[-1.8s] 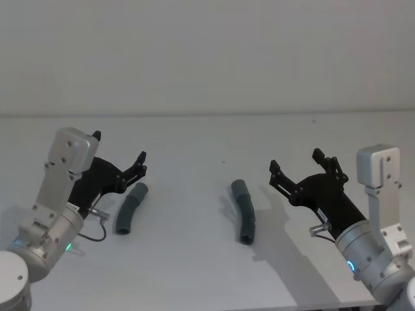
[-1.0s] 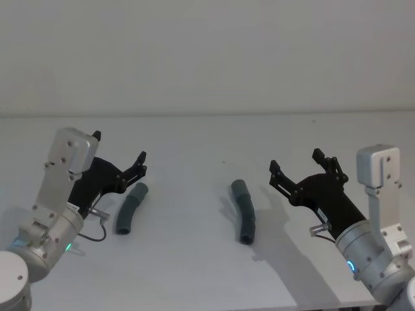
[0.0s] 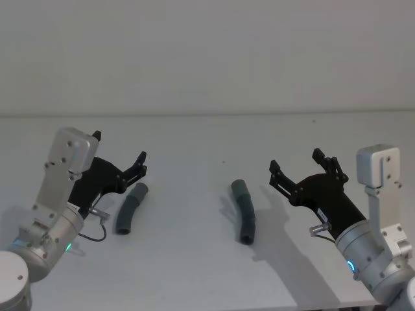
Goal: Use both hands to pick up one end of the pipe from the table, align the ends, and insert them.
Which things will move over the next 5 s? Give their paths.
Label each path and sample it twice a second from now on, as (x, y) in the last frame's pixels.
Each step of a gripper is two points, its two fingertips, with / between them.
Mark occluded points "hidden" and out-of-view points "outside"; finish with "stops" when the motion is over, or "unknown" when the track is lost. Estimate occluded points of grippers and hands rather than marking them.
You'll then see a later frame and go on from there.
robot's left gripper: (101, 133)/(143, 154) (104, 138)/(146, 156) (101, 167)/(144, 182) (103, 184)/(145, 201) (103, 184)/(145, 198) (101, 180)/(142, 191) (108, 177)/(147, 188) (111, 177)/(149, 192) (113, 183)/(150, 198) (123, 191)/(153, 203) (131, 195)/(151, 204)

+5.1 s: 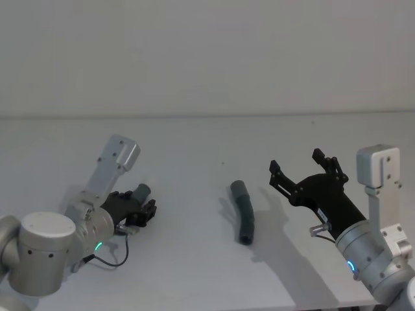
gray hose with white connector: (134, 205) (133, 205) (133, 204) (134, 202) (137, 182) (145, 161) (149, 162) (144, 174) (130, 190) (120, 200) (119, 202)
robot's left gripper: (132, 195)/(151, 203) (131, 195)/(146, 201) (129, 195)/(142, 200) (130, 193)/(143, 198) (135, 172)/(148, 178) (146, 151)/(158, 159) (156, 152)/(166, 161) (155, 164)/(161, 176) (142, 181)/(145, 193) (132, 192)/(132, 205) (132, 195)/(131, 208)
robot's right gripper: (273, 163)/(315, 150) (273, 163)/(315, 150) (273, 163)/(315, 150) (273, 163)/(315, 150) (273, 163)/(315, 150) (273, 163)/(315, 150) (273, 163)/(315, 150) (273, 163)/(315, 150) (265, 167)/(307, 155) (250, 185)/(291, 171) (240, 196)/(278, 178)

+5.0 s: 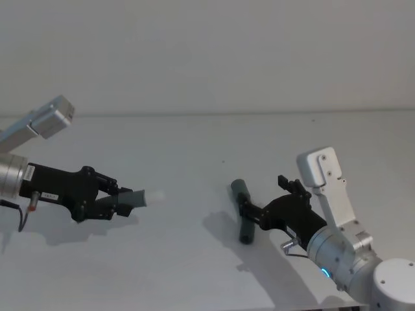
gray hose with white connector: (119, 202) (122, 207) (125, 210) stops
gray hose with socket end: (245, 211) (245, 211) (245, 211) (245, 211) (245, 211) (245, 211) (245, 211) (245, 212) (246, 211) (239, 194) (229, 184)
robot's left gripper: (132, 195)/(131, 208) (134, 200)/(134, 212) (138, 203)/(138, 215) (138, 204)/(139, 216) (137, 202)/(138, 213) stops
robot's right gripper: (240, 196)/(278, 178) (236, 207)/(271, 186) (236, 205)/(271, 185) (233, 203)/(267, 184) (232, 208)/(266, 188) (229, 211)/(262, 191) (226, 213)/(257, 194) (234, 212)/(251, 203) (240, 211)/(248, 206) (233, 196)/(241, 190) (223, 184)/(229, 177)

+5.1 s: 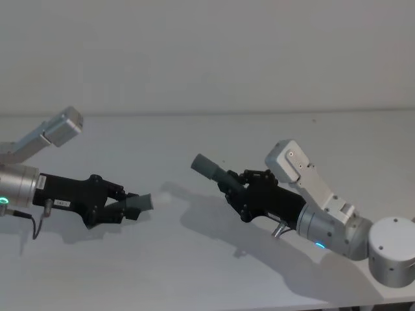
gray hose with white connector: (126, 207) (126, 209) (122, 218) (120, 223) stops
gray hose with socket end: (227, 182) (219, 181) (217, 191) (225, 207) (237, 224) (240, 227) (236, 222) (225, 221) (214, 221) (210, 220) (207, 220)
robot's left gripper: (138, 201)/(139, 212) (138, 202)/(138, 214) (135, 212)/(134, 224) (133, 217)/(131, 229) stops
robot's right gripper: (221, 183)/(227, 175) (213, 183)/(217, 174) (213, 192)/(215, 181) (224, 212)/(224, 199) (241, 234)/(239, 222) (241, 230)/(239, 218) (237, 226)/(236, 214) (226, 224)/(225, 213) (213, 225)/(213, 213) (209, 223)/(209, 211) (205, 222)/(205, 210)

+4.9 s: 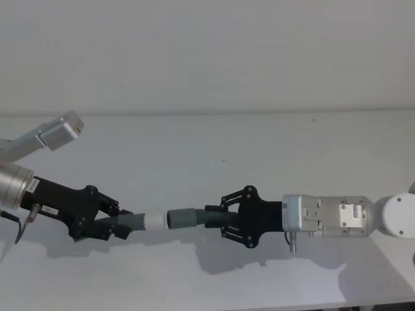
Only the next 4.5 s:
gray hose with socket end: (207, 219) (208, 222) (208, 223) (207, 223) (205, 222) (202, 220) (198, 218) (198, 217) (197, 220) (196, 227)
robot's right gripper: (206, 222)/(206, 210) (205, 224)/(205, 213) (207, 227)/(207, 216) (205, 226)/(205, 215) (203, 226)/(203, 215) (199, 225)/(199, 214) (195, 222)/(196, 211) (195, 221)/(195, 210) (196, 222)/(196, 210) (195, 233)/(195, 221)

